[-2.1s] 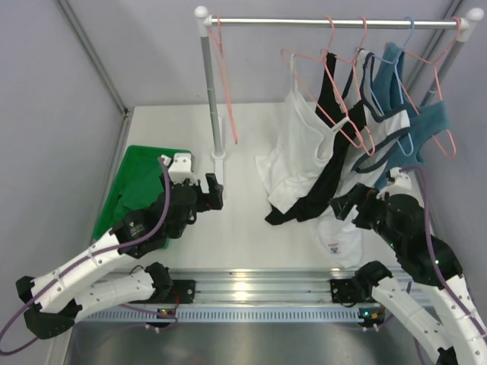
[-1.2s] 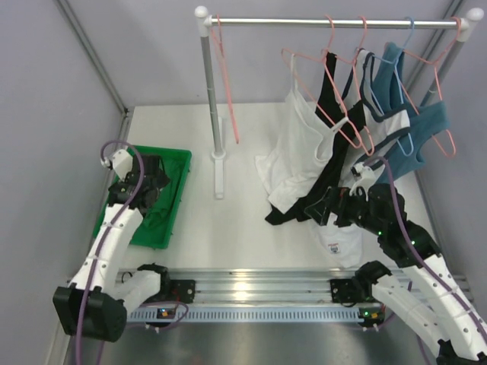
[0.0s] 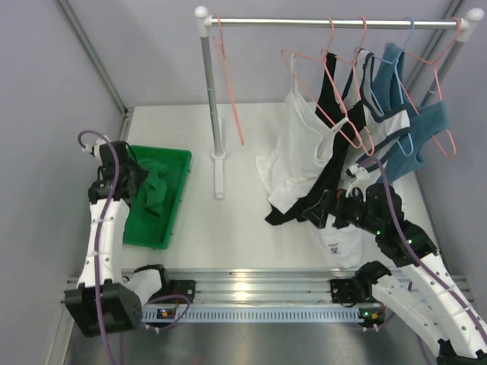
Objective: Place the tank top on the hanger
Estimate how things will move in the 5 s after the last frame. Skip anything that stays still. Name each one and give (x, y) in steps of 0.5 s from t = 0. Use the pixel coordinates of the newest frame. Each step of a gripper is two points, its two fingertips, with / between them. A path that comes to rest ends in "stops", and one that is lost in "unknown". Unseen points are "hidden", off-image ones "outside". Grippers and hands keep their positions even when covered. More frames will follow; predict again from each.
green tank top: (149, 187) (183, 191) (235, 219) (267, 232) (263, 233) (264, 232) (264, 232) (261, 233) (249, 237) (250, 239) (268, 242)
robot's left gripper: (140, 175)/(142, 173) (165, 176)/(167, 175) (233, 217)/(235, 217) (264, 227)/(280, 228) (235, 223)/(251, 222) (211, 243)/(226, 240) (218, 240)/(231, 238) (230, 243)/(230, 243) (220, 197)/(220, 197) (215, 188)/(215, 188) (248, 218)/(248, 218)
robot's right gripper: (304, 212)/(325, 208) (305, 205)/(327, 201) (306, 202)/(330, 198) (302, 211)/(325, 207) (277, 238)/(298, 230) (259, 266)/(278, 260) (256, 264)/(274, 260) (268, 262)/(269, 261) (276, 230)/(276, 230) (304, 205)/(309, 205) (268, 225)/(285, 214)

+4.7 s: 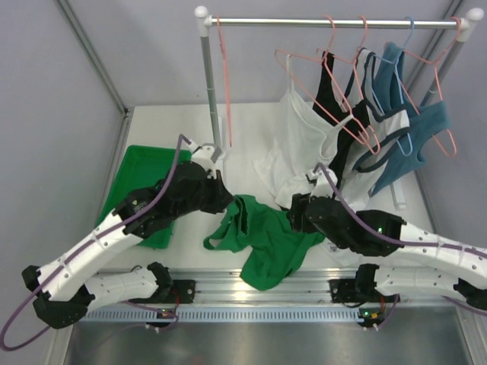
green tank top: (267, 240) (268, 243) (269, 244) (269, 244) (269, 244) (269, 244) (269, 244) (271, 232) (256, 189) (248, 181) (258, 212)
robot's left gripper: (232, 198)/(232, 198) (254, 220)/(254, 220) (256, 222)/(256, 222) (237, 209)/(251, 212) (211, 242)/(225, 241) (214, 252)/(227, 251) (222, 257)/(232, 257) (225, 219)/(225, 219) (198, 129)/(198, 129) (206, 170)/(206, 170) (228, 242)/(234, 243)
robot's right gripper: (288, 213)/(305, 209) (254, 228)/(268, 214) (248, 228)/(250, 225) (264, 216)/(265, 216) (279, 212)/(280, 212) (280, 214)/(282, 213) (281, 214)/(282, 214) (278, 197)/(280, 196) (287, 120)/(289, 120) (284, 162)/(286, 162) (285, 241)/(297, 240)

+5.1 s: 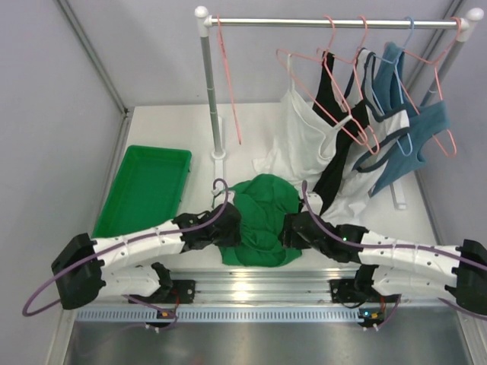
pink wire hanger: (228, 79) (224, 79) (227, 79) (227, 79) (227, 78) (225, 78) (228, 72) (239, 65) (256, 77) (288, 162) (301, 212)
robot's left gripper: (230, 238)/(239, 239) (222, 224)/(237, 225) (213, 215)/(228, 215) (211, 214)/(227, 214) (210, 214)/(226, 215) (210, 214)/(226, 215) (210, 214)/(226, 215) (210, 214)/(226, 215) (212, 222)/(228, 222) (213, 249)/(226, 249) (223, 250)/(231, 250)
robot's right gripper: (280, 236)/(295, 235) (272, 212)/(294, 210) (247, 107)/(274, 101) (222, 101)/(239, 94) (229, 99)/(235, 96) (230, 98)/(232, 97) (235, 90)/(235, 90) (246, 82)/(246, 82) (262, 96)/(263, 96) (303, 178)/(303, 178) (319, 227)/(319, 227)

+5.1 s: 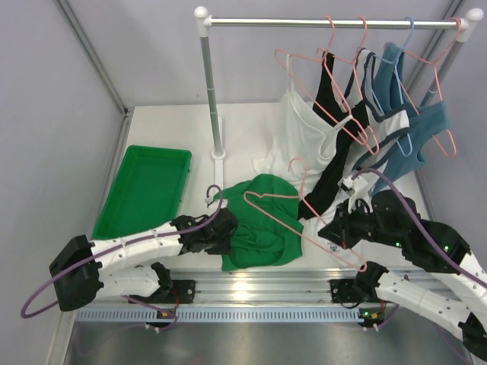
pink wire hanger: (302, 218) (298, 247) (285, 250) (269, 247) (258, 247) (253, 246) (252, 247) (250, 248) stops
robot's left gripper: (224, 250)/(230, 250) (225, 249)/(225, 249) (228, 242)/(228, 242) (229, 237)/(229, 237) (227, 236)/(229, 236) (226, 235)/(237, 238) (242, 226)/(254, 230) (247, 223)/(256, 226) (250, 224)/(250, 224) stops
robot's right gripper: (319, 231)/(319, 231) (317, 258)/(317, 258) (306, 261)/(306, 260) (286, 256)/(286, 256) (271, 259)/(271, 259) (269, 258)/(269, 258) (268, 258)/(268, 258) (267, 261)/(267, 260) (266, 258)/(270, 254) (280, 231)/(285, 230) (283, 238)/(290, 236)

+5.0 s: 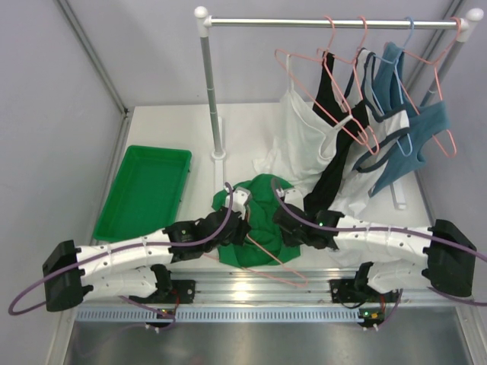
pink wire hanger: (247, 249) (247, 249) (246, 246) (245, 244) (241, 237) (239, 233) (242, 232) (248, 231) (254, 231) (258, 227) (259, 224)
robot's left gripper: (249, 227)/(249, 227) (249, 227)/(249, 227) (249, 227)/(249, 227) (249, 226)/(249, 226) (240, 216)/(240, 216) (234, 212)/(234, 212) (234, 211)/(234, 211) (245, 207)/(245, 207) (249, 207)/(249, 207) (252, 202)/(252, 202) (252, 198)/(252, 198)
robot's right gripper: (283, 238)/(290, 236) (278, 238)/(288, 234) (287, 241)/(291, 239) (292, 241)/(293, 241) (300, 243)/(300, 243) (307, 245)/(307, 245) (304, 242)/(304, 242) (292, 235)/(292, 235) (285, 224)/(288, 223) (273, 225)/(285, 214) (274, 236)/(282, 226)

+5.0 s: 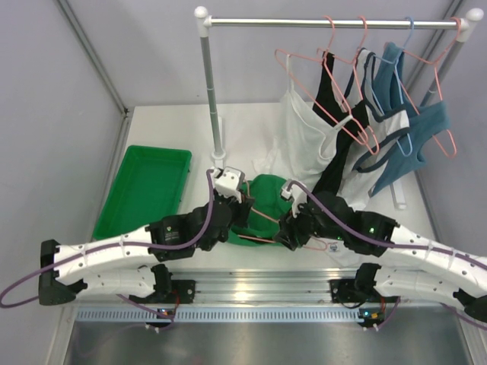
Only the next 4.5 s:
green tank top: (259, 211) (259, 212) (257, 205) (253, 179) (263, 145) (266, 137) stops
pink wire hanger: (259, 224) (258, 219) (267, 199) (269, 150) (288, 91) (284, 77) (282, 82) (284, 83) stops
robot's left gripper: (252, 198)/(252, 198) (250, 191)/(253, 192) (235, 180)/(250, 185) (200, 161)/(216, 165) (195, 159)/(212, 163) (193, 158)/(210, 162) (196, 158)/(212, 163) (196, 158)/(213, 163) (211, 166)/(229, 171) (217, 182)/(234, 186)
robot's right gripper: (274, 236)/(282, 226) (273, 229)/(273, 228) (279, 214)/(280, 213) (280, 166)/(280, 165) (292, 106)/(292, 106) (286, 92)/(286, 92) (282, 102)/(283, 102) (285, 106)/(302, 105) (325, 161)/(344, 158) (336, 191)/(356, 189)

